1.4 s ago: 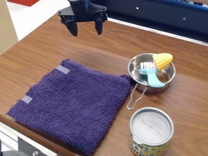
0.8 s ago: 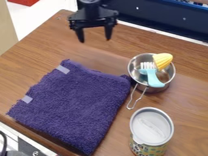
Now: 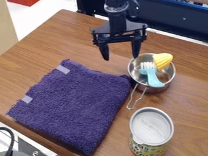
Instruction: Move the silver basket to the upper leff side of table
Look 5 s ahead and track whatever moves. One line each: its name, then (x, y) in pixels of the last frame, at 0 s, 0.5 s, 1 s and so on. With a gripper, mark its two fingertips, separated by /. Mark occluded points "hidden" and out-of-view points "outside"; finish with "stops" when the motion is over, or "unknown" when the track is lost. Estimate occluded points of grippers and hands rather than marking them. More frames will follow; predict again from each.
silver pot with wire handle: (151, 74) (151, 74) (151, 74) (151, 74) (152, 74) (154, 74) (156, 67) (149, 51) (123, 37) (103, 31) (100, 30)
light blue brush: (151, 75) (151, 75) (151, 75) (153, 75) (154, 75) (154, 75) (155, 67) (146, 50) (121, 36) (106, 30) (108, 31)
yellow toy corn: (162, 61) (162, 61) (162, 61) (164, 61) (166, 62) (168, 61) (168, 56) (159, 37) (129, 23) (106, 17) (100, 19)
black robot gripper: (107, 60)/(136, 58) (108, 70)/(136, 66) (112, 75)/(140, 72) (114, 76)/(141, 74) (116, 77)/(142, 76) (127, 80)/(138, 77) (132, 72)/(138, 70) (125, 58)/(131, 56) (105, 49)/(109, 46) (92, 45)/(95, 41) (94, 43)/(95, 39)

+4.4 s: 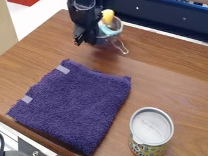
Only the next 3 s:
silver pot with wire handle: (104, 32) (101, 30) (108, 31) (109, 34) stops
light blue brush: (105, 29) (107, 30) (115, 32) (115, 34) (109, 33) stops
yellow toy corn: (107, 16) (101, 18) (108, 21) (109, 24) (105, 27) stops
black robot gripper: (92, 45)/(95, 42) (93, 43)/(95, 40) (102, 45)/(103, 41) (105, 46)/(106, 38) (105, 47)/(107, 33) (113, 51)/(121, 36) (120, 56)/(136, 40)

